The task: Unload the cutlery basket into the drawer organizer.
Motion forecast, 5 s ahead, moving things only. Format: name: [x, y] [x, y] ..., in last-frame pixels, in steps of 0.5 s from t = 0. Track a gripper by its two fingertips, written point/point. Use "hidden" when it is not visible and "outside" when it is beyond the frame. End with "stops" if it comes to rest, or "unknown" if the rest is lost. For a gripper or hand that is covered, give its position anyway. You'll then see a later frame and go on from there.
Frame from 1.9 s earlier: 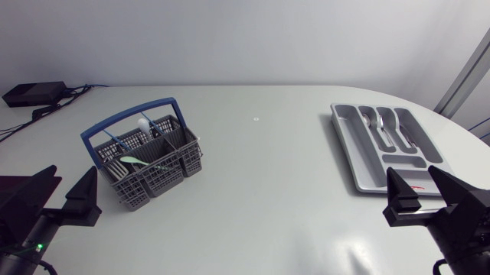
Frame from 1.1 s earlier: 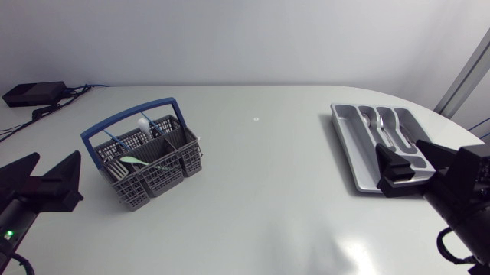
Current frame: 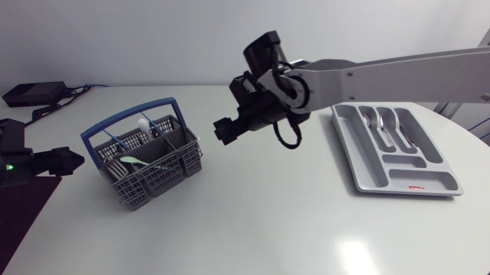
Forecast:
gray cutlery basket with blue handle: [144, 157] [144, 157] [152, 157] [208, 164] [228, 167] [227, 166] [225, 164] [225, 163] [231, 162] stops
metal fork: [127, 180] [127, 180] [134, 180] [179, 186] [196, 188] [192, 184] [188, 179] [186, 176] [194, 177] [198, 177] [198, 177]
light green spoon: [142, 163] [142, 163] [150, 163] [201, 170] [219, 173] [217, 170] [215, 168] [215, 167] [221, 167] stops
blue chopstick: [157, 129] [157, 129] [168, 128] [226, 138] [247, 141] [249, 141] [250, 141] [252, 141] [256, 141] stops
robot's left gripper: [56, 163]/[87, 159] [50, 157]/[83, 156] [52, 161]/[85, 161] [80, 165]/[110, 170] [137, 162]/[161, 178] [154, 162]/[176, 176] [157, 148]/[179, 160] [149, 144]/[171, 161] [169, 161]/[189, 180] [158, 154]/[177, 181] [186, 158]/[197, 182]
robot's right gripper: [217, 137]/[242, 124] [187, 135]/[204, 127] [201, 142]/[206, 140] [264, 161]/[268, 159] [282, 156]/[307, 146] [285, 171]/[309, 161] [272, 181]/[297, 168] [284, 176]/[310, 162] [284, 179]/[309, 165] [291, 180]/[317, 164] [285, 186]/[311, 166]

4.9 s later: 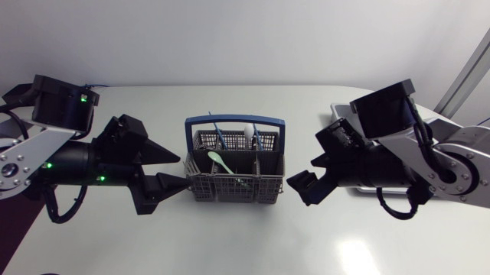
metal fork: [198, 177] [198, 176] [192, 175] [190, 174] [190, 173] [191, 173] [191, 173] [195, 160] [197, 147] [180, 112] [234, 170]
robot's left gripper: [181, 159]/[194, 185] [196, 162]/[200, 172] [201, 158]/[201, 158] [186, 149]/[189, 157] [179, 161]/[183, 175] [180, 163]/[183, 173] [183, 169]/[183, 171] [193, 153]/[193, 153] [194, 138]/[194, 138] [170, 108]/[170, 108] [231, 173]/[231, 173]
robot's right gripper: [286, 184]/[312, 165] [284, 188]/[311, 169] [282, 192]/[308, 172] [281, 198]/[306, 177] [279, 202]/[304, 180] [279, 205]/[303, 183] [277, 206]/[301, 184] [276, 208]/[300, 185] [276, 211]/[301, 187] [278, 203]/[304, 171] [270, 224]/[290, 179]

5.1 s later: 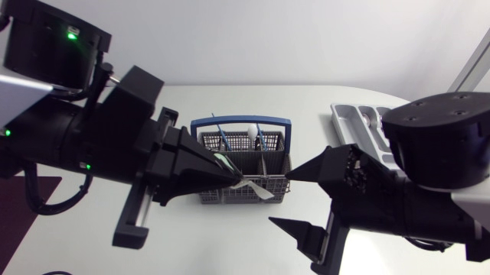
metal fork: [245, 182] [253, 197] [255, 199] [269, 207] [298, 202] [354, 156] [393, 123] [404, 119] [394, 124] [385, 129] [386, 129]
robot's left gripper: [239, 182]/[239, 183] [254, 201]/[254, 201] [254, 200]/[254, 201] [242, 177]/[246, 193] [215, 136]/[228, 159] [192, 119]/[209, 140] [185, 115]/[204, 136] [184, 116]/[203, 136] [185, 119]/[204, 140] [185, 129]/[203, 149] [188, 135]/[205, 155]
robot's right gripper: [268, 224]/[286, 178] [257, 209]/[266, 181] [254, 206]/[255, 203] [263, 209]/[263, 209] [294, 210]/[294, 210] [369, 149]/[369, 149] [395, 121]/[395, 121] [404, 121]/[404, 121] [394, 127]/[394, 127] [389, 128]/[409, 125] [347, 142]/[373, 131]

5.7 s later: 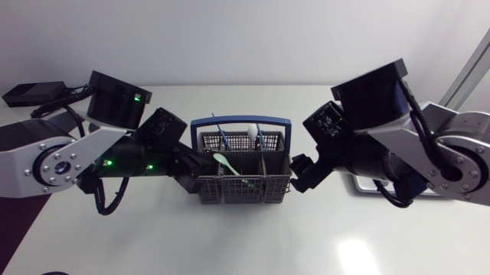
light green spoon: [231, 168] [231, 168] [232, 168] [236, 166] [241, 164] [245, 163] [245, 163] [244, 163] [243, 163] [241, 162] [240, 160]
robot's left gripper: [198, 154]/[212, 166] [208, 160]/[221, 165] [216, 158]/[228, 161] [221, 156]/[231, 158] [233, 152]/[239, 153] [243, 153]/[244, 154] [243, 153]/[244, 153] [237, 150]/[244, 153] [237, 145]/[246, 148] [234, 147]/[243, 150] [234, 147]/[237, 147]
robot's right gripper: [293, 162]/[317, 141] [292, 161]/[317, 141] [292, 161]/[317, 141] [292, 160]/[316, 140] [292, 163]/[316, 142] [291, 165]/[315, 145] [290, 166]/[314, 145] [288, 168]/[311, 147] [284, 169]/[307, 148] [283, 170]/[306, 149] [282, 173]/[304, 151]

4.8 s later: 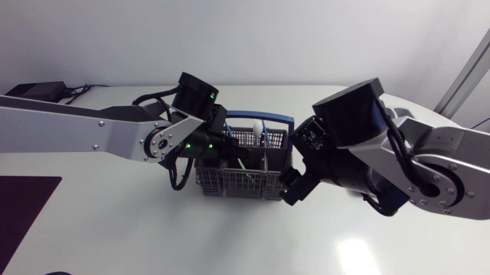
light green spoon: [240, 161] [239, 159] [242, 148] [247, 132] [257, 141] [268, 159] [272, 164] [301, 161] [375, 156] [433, 156] [426, 173]
robot's left gripper: [232, 147]/[239, 149] [239, 146]/[240, 147] [242, 147]/[243, 147] [245, 124]/[246, 124] [263, 138]/[263, 139] [273, 152]/[273, 152] [275, 154]/[276, 154] [266, 147]/[277, 160] [206, 130]/[228, 154] [189, 129]/[213, 154] [179, 135]/[202, 161]
robot's right gripper: [282, 173]/[305, 151] [281, 174]/[304, 152] [283, 177]/[305, 154] [285, 171]/[309, 147] [283, 173]/[301, 147] [265, 178]/[279, 153] [262, 167]/[265, 161] [272, 169]/[272, 169] [373, 149]/[373, 149] [433, 156]/[433, 156] [429, 175]/[432, 173]

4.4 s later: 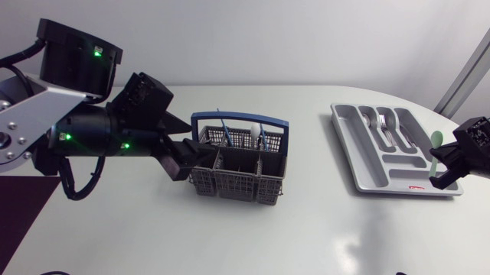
gray cutlery basket with blue handle: [239, 160] [239, 160] [239, 160] [239, 161] [238, 163] [239, 164] [246, 169] [250, 174] stops
light green spoon: [435, 153] [428, 170] [420, 186] stops
blue chopstick: [264, 141] [264, 141] [264, 141] [265, 142] [266, 143] [269, 147] [277, 158] [283, 170] [276, 182] [275, 184] [272, 180]
robot's left gripper: [192, 128]/[215, 153] [181, 134]/[204, 160] [168, 144]/[191, 169] [163, 161]/[184, 184] [183, 176]/[191, 185] [190, 172]/[195, 177] [191, 158]/[196, 162] [203, 157]/[208, 162] [198, 149]/[206, 156] [188, 143]/[198, 152] [192, 143]/[202, 154]
robot's right gripper: [428, 153]/[428, 153] [433, 171]/[433, 170] [423, 187]/[446, 171] [349, 161]/[373, 141] [296, 134]/[300, 132] [279, 148]/[280, 148] [303, 160]/[308, 157] [289, 174]/[295, 170] [286, 176]/[296, 170] [279, 168]/[286, 164] [272, 178]/[276, 176]

